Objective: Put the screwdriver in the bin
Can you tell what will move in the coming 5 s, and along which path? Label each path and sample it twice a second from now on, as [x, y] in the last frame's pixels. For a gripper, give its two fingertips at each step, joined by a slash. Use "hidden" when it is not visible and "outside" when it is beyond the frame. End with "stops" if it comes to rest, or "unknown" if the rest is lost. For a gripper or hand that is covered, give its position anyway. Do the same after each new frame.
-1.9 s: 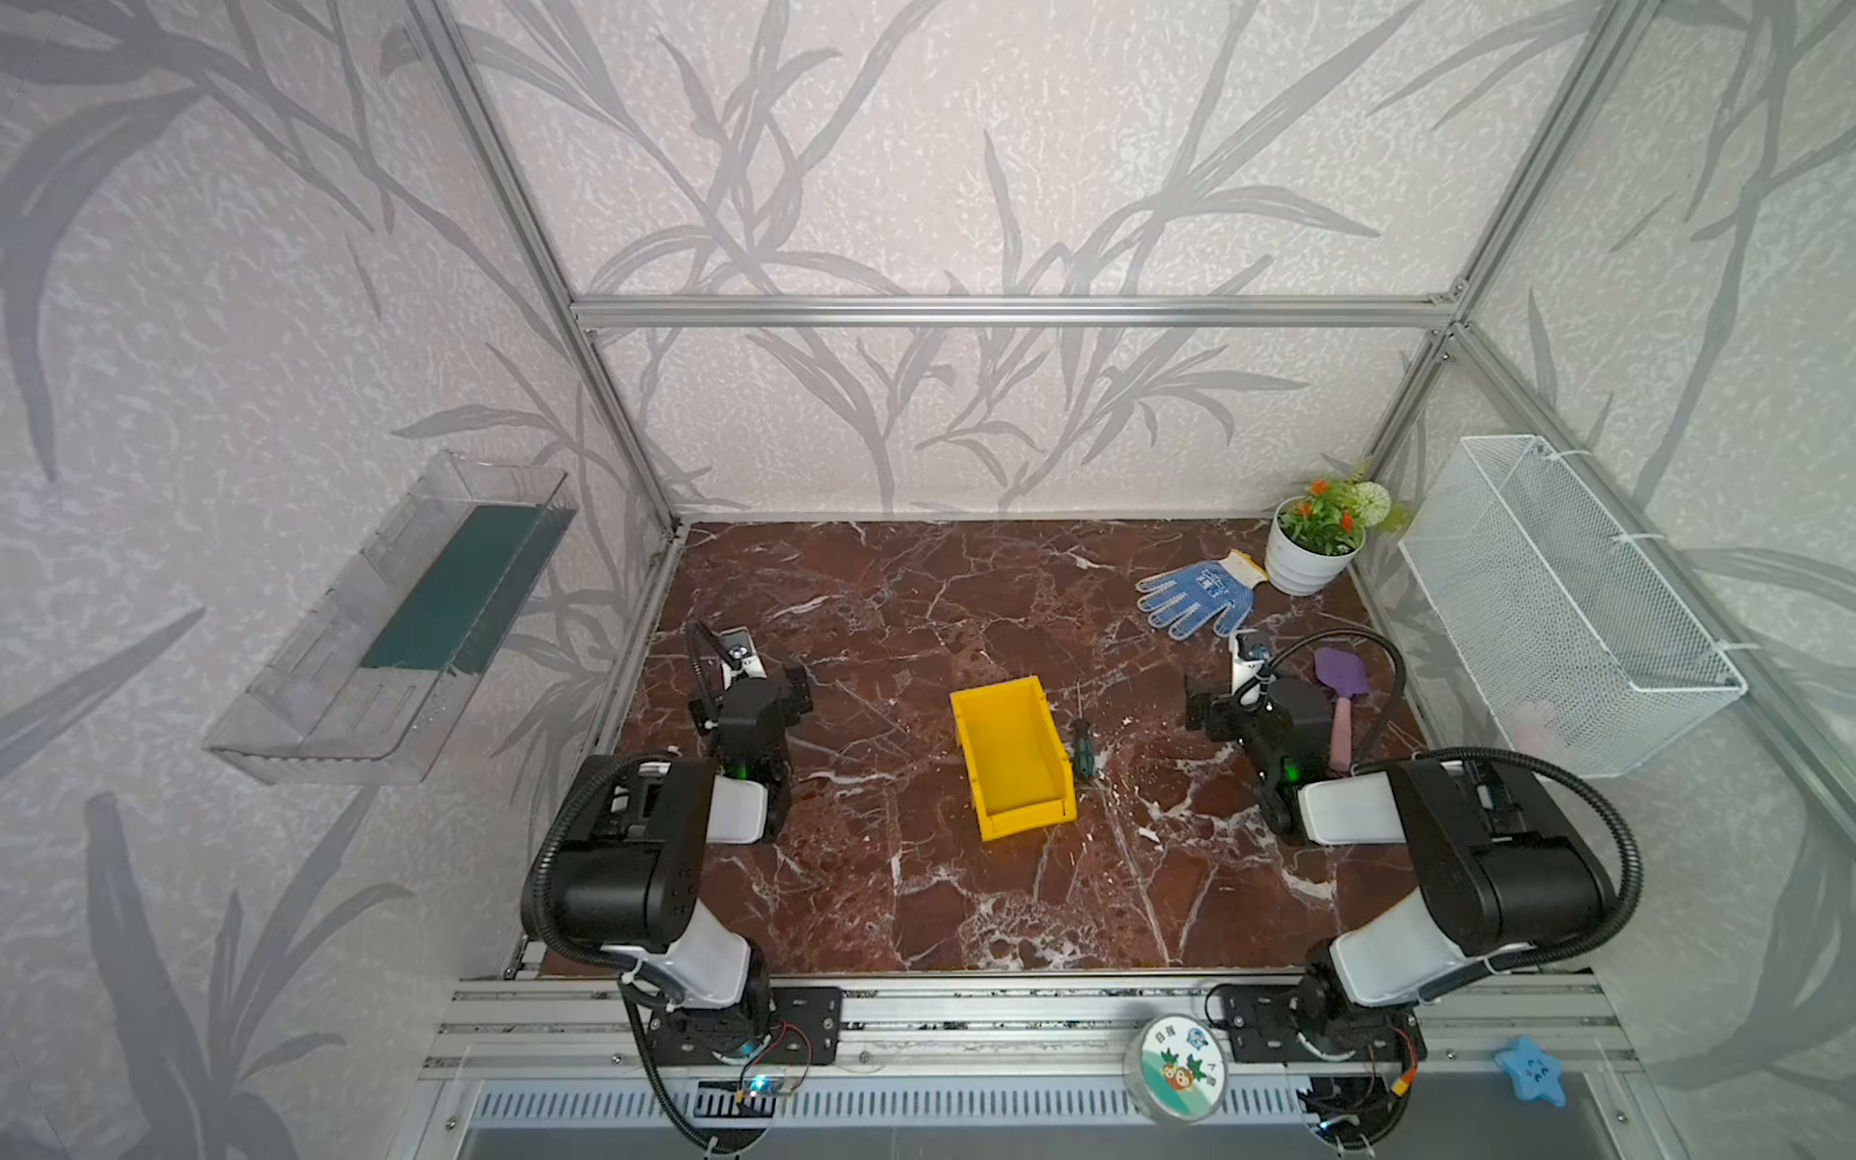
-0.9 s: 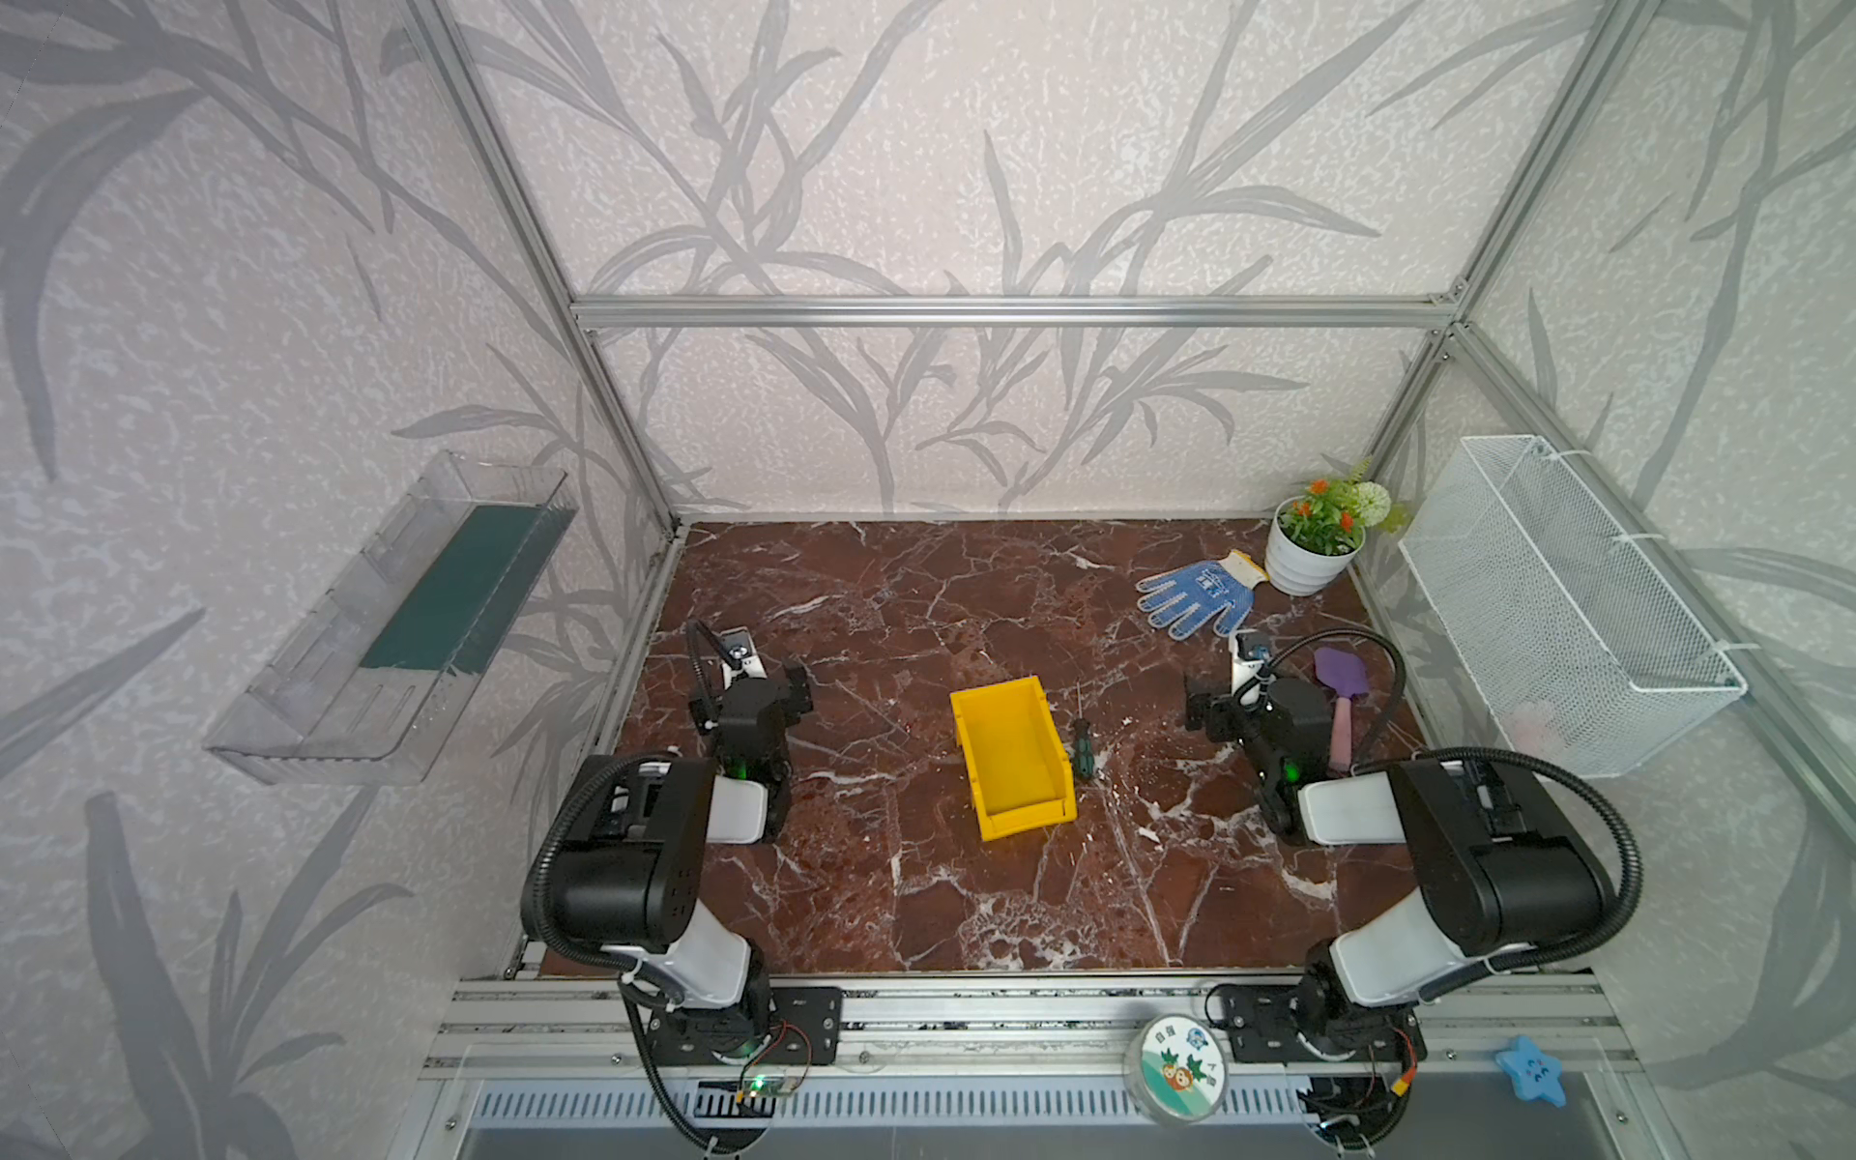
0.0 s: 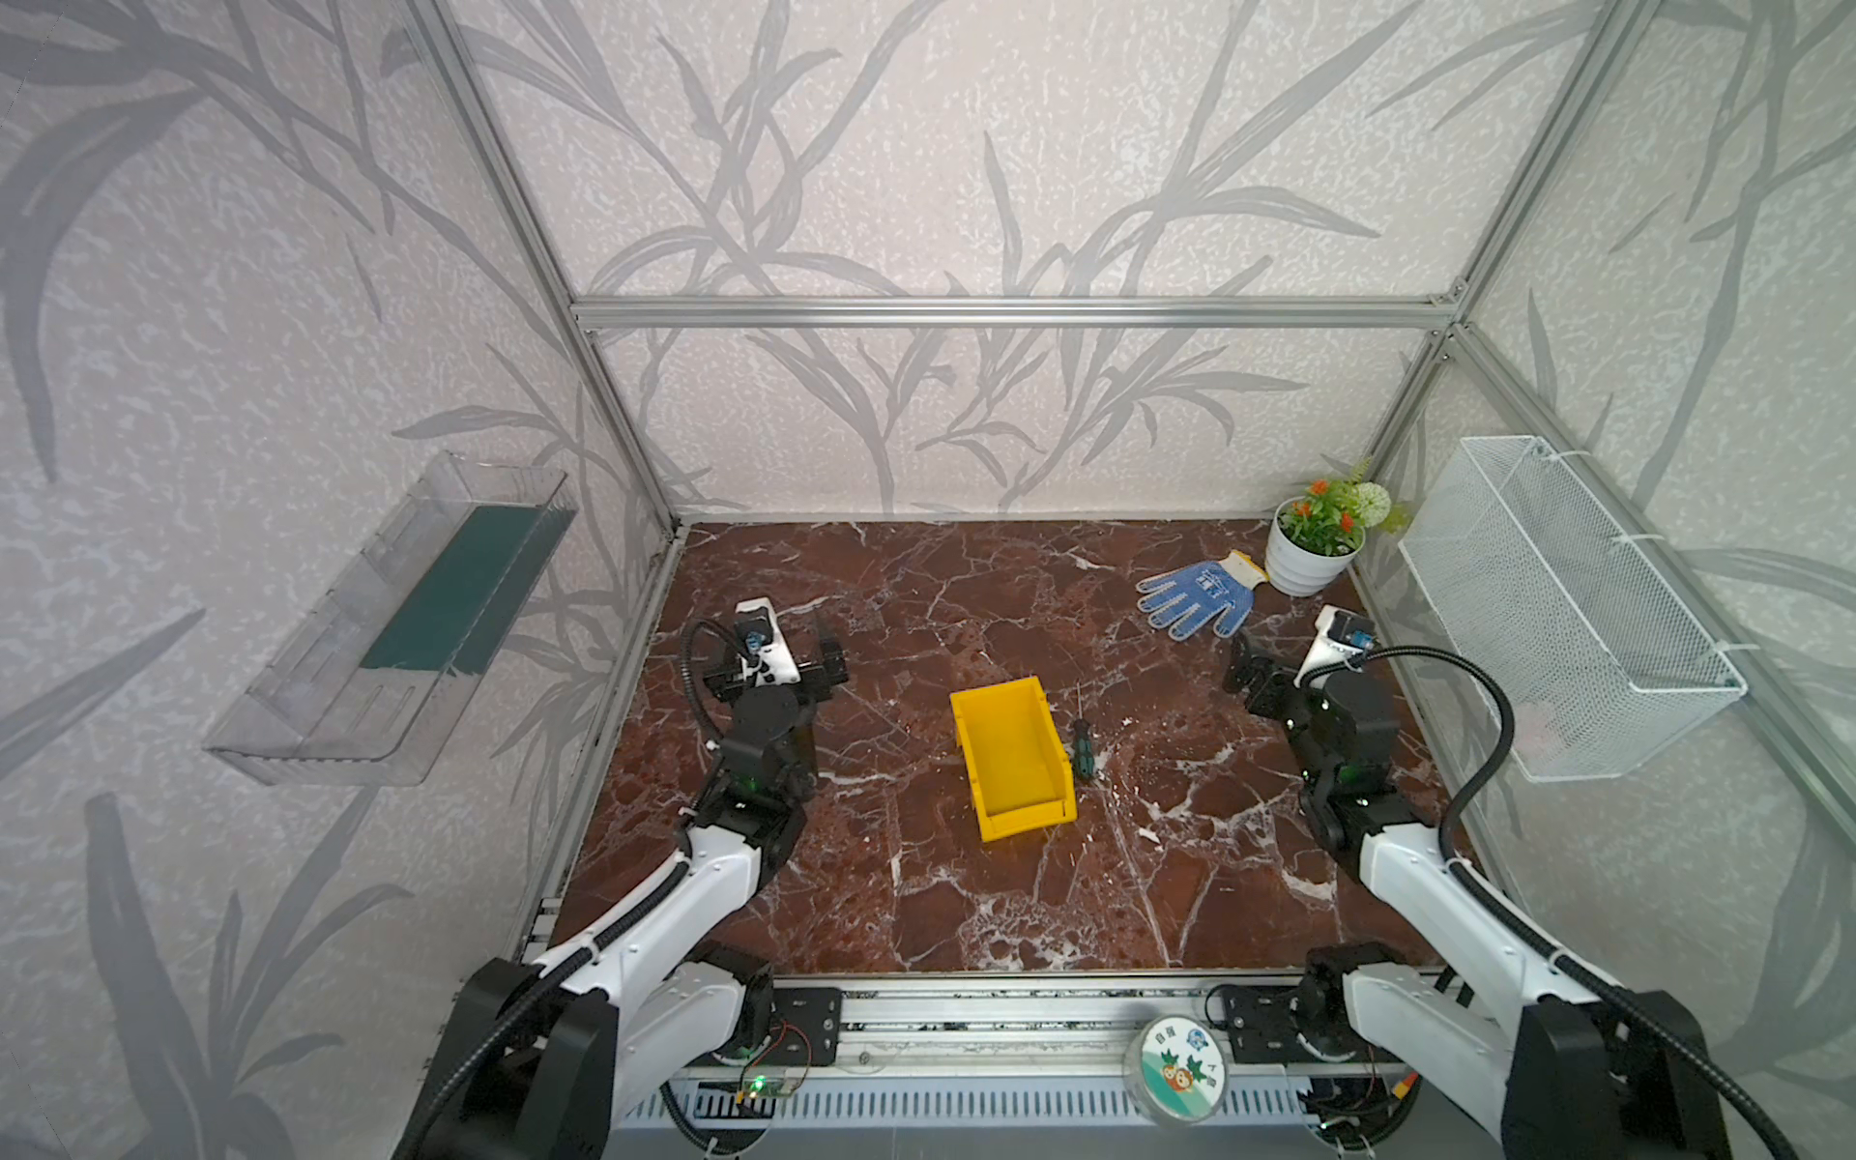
yellow plastic bin: [1012, 757] [1012, 757] [1014, 750] [987, 687] [979, 658] stops
robot's left gripper: [738, 627]/[819, 612] [867, 675]/[940, 677] [842, 732]/[911, 720] [873, 727]/[941, 716] [871, 725]/[937, 711] [896, 712]/[959, 700] [916, 707]/[977, 695] [904, 718]/[966, 705] [874, 710]/[940, 687] [852, 681]/[913, 654] [865, 694]/[915, 662]
robot's right gripper: [1237, 634]/[1304, 651] [1070, 699]/[1126, 682] [1043, 740]/[1056, 734] [1013, 666]/[1020, 663] [1002, 652]/[1022, 644] [1063, 683]/[1102, 676] [1066, 743]/[1097, 739] [1075, 745]/[1090, 743] [1094, 748]/[1107, 744] [1039, 647]/[1050, 639] [970, 654]/[979, 645]

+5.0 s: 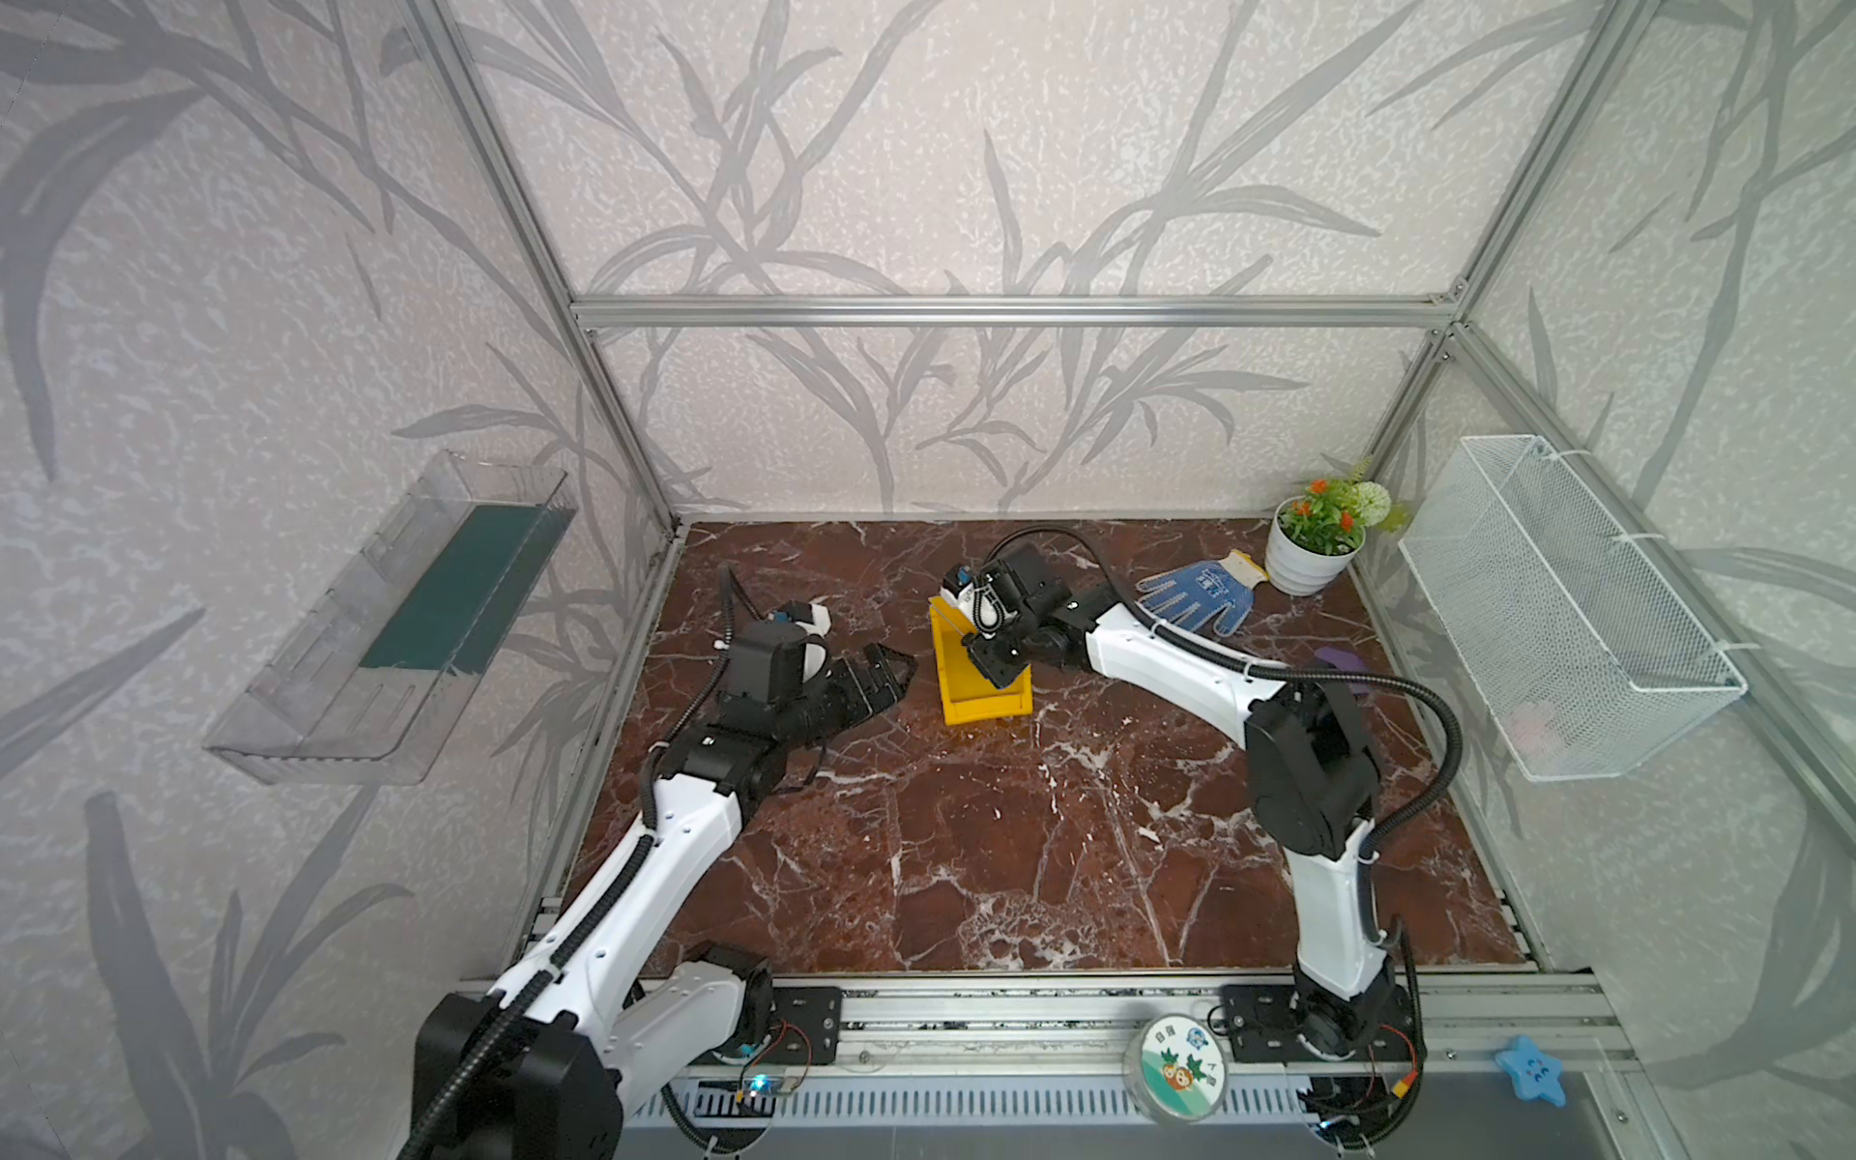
robot's left gripper: [865, 694]/[915, 663] [861, 695]/[910, 663] [858, 699]/[907, 666] [856, 699]/[905, 666] [855, 697]/[903, 664] [847, 712]/[895, 676] [799, 669]/[856, 631] [702, 689]/[773, 661] [695, 678]/[765, 658] [716, 681]/[788, 665] [715, 682]/[788, 665]
robot's right gripper: [971, 658]/[980, 649] [980, 668]/[989, 659] [984, 670]/[992, 661] [984, 677]/[995, 665] [986, 673]/[1001, 658] [1028, 621]/[1074, 592] [1236, 651]/[1303, 677] [1275, 688]/[1344, 723] [1272, 691]/[1345, 719] [1270, 690]/[1346, 716] [1228, 682]/[1301, 691]

